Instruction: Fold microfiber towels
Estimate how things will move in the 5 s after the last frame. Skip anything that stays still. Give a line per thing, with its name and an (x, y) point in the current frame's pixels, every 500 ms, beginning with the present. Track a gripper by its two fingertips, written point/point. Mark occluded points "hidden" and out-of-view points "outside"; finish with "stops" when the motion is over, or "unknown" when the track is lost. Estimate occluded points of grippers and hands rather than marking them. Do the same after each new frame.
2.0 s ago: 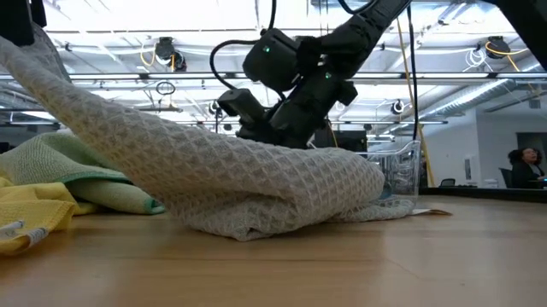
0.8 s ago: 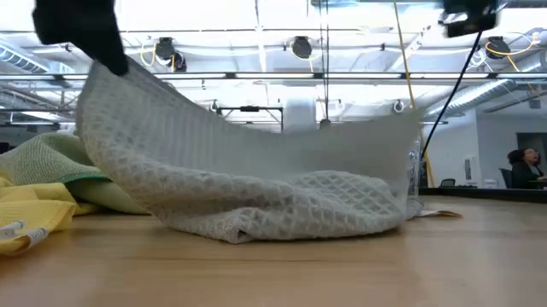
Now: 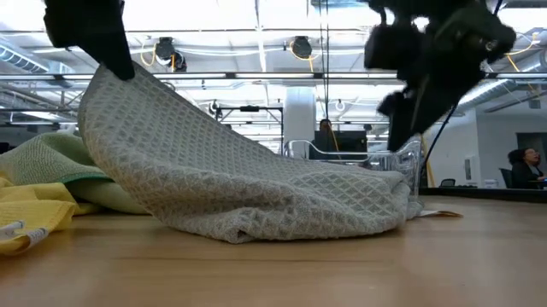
gray waffle-weave towel: (227, 177) (224, 179) (223, 180) (224, 180) (226, 181) (233, 179) (238, 178) (238, 178) (251, 169) (282, 145) (322, 128)
robot's left gripper: (128, 80)/(128, 79) (123, 89)/(123, 88) (118, 89)/(118, 89) (129, 94)/(129, 93) (130, 94)/(130, 94) (130, 94)/(130, 94) (131, 94)/(131, 94) (132, 94)/(132, 94) (134, 95)/(134, 95) outside outside
robot's right gripper: (416, 130)/(396, 147) (410, 159)/(405, 177) (401, 167)/(402, 187) (377, 178)/(379, 198) (377, 181)/(378, 189) (379, 127)/(374, 146) (395, 125)/(393, 132) (389, 121)/(385, 136) (379, 136)/(379, 137) (387, 46)/(387, 46) outside

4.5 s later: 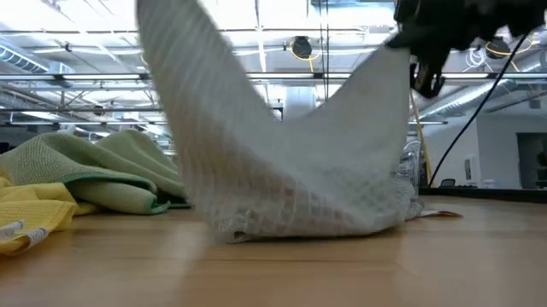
gray waffle-weave towel: (282, 145) (322, 128) (362, 111) (402, 94) (386, 131) (376, 159) (373, 171) (372, 177) (376, 174) (376, 177) (378, 179)
robot's left gripper: outside outside outside outside outside outside (260, 31)/(260, 30) (254, 18)/(254, 16) (252, 37)/(253, 36) (253, 44)/(253, 44) (235, 59)/(235, 58)
robot's right gripper: (387, 46)/(387, 46) outside outside outside outside outside (485, 43)/(485, 43) (519, 82)/(519, 82) outside outside (521, 109)/(521, 109)

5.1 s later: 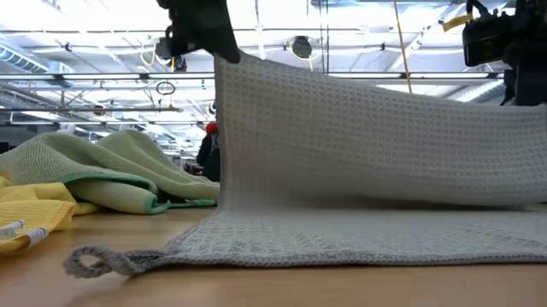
gray waffle-weave towel: (378, 179) (379, 180) (380, 181) (380, 181) (380, 180) (382, 180) (381, 180) (380, 180) (378, 203) (376, 227) (376, 227)
robot's left gripper: (234, 63)/(234, 62) (233, 74)/(233, 73) (232, 77)/(233, 76) (232, 66)/(233, 65) (222, 75)/(222, 74) (227, 88)/(227, 87) (215, 72)/(216, 71) (213, 82)/(214, 80) (203, 88)/(205, 80) (200, 97)/(208, 65) (232, 95)/(239, 74)
robot's right gripper: (524, 110)/(524, 110) outside outside outside outside outside outside outside outside outside outside

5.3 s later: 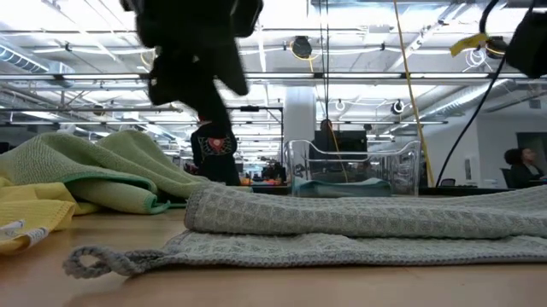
gray waffle-weave towel: (376, 227) (376, 227) (376, 227) (376, 227) (376, 227) (376, 227) (376, 227) (375, 226) (374, 208) (372, 179) (373, 176)
robot's left gripper: (227, 127)/(242, 94) (212, 132)/(226, 96) (199, 140)/(211, 110) (198, 141)/(214, 111) (210, 137)/(232, 107) (236, 191)/(258, 158) (223, 201)/(239, 179) (214, 187)/(215, 183) (215, 197)/(221, 183) (216, 77)/(217, 76) (222, 54)/(222, 54)

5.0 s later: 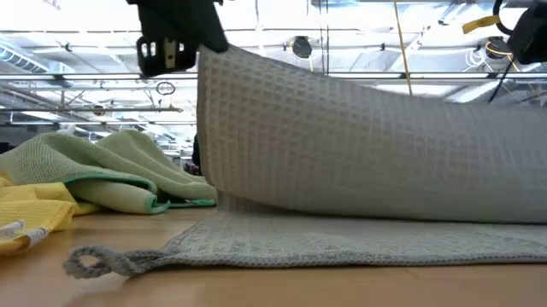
gray waffle-weave towel: (373, 176) (377, 180) (376, 181) (373, 175) (372, 172) (371, 171) (370, 171) (373, 175) (373, 183) (374, 192) (374, 203)
robot's left gripper: (222, 54)/(222, 54) (258, 56)/(258, 56) (259, 45)/(259, 45) (244, 26)/(244, 25) (253, 48)/(253, 47) (251, 33)/(252, 33) (238, 17)/(238, 16) (230, 55)/(230, 54) (222, 66)/(223, 65) (222, 91)/(222, 90) (217, 121)/(218, 118)
robot's right gripper: outside outside (500, 67)/(500, 67) (517, 77)/(517, 77) (482, 91)/(482, 91) (487, 74)/(487, 74) (519, 87)/(519, 87) (529, 87)/(529, 87) outside outside outside

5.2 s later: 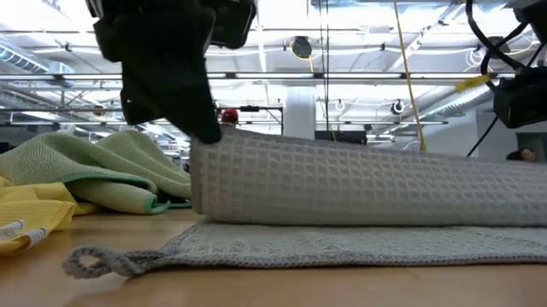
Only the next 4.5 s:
gray waffle-weave towel: (373, 207) (373, 215) (372, 229) stops
robot's left gripper: (211, 144)/(211, 143) (206, 149)/(208, 140) (204, 123)/(213, 74) (229, 112)/(243, 86) (240, 147)/(245, 135) (246, 156)/(249, 142) (231, 210)/(237, 198) (223, 196)/(232, 182) (231, 194)/(244, 184) (213, 204)/(228, 194)
robot's right gripper: outside outside outside outside (481, 38)/(486, 59) (510, 85)/(508, 102) (480, 93)/(475, 108) (472, 73)/(471, 91) (449, 25)/(450, 46) (448, 17)/(449, 38)

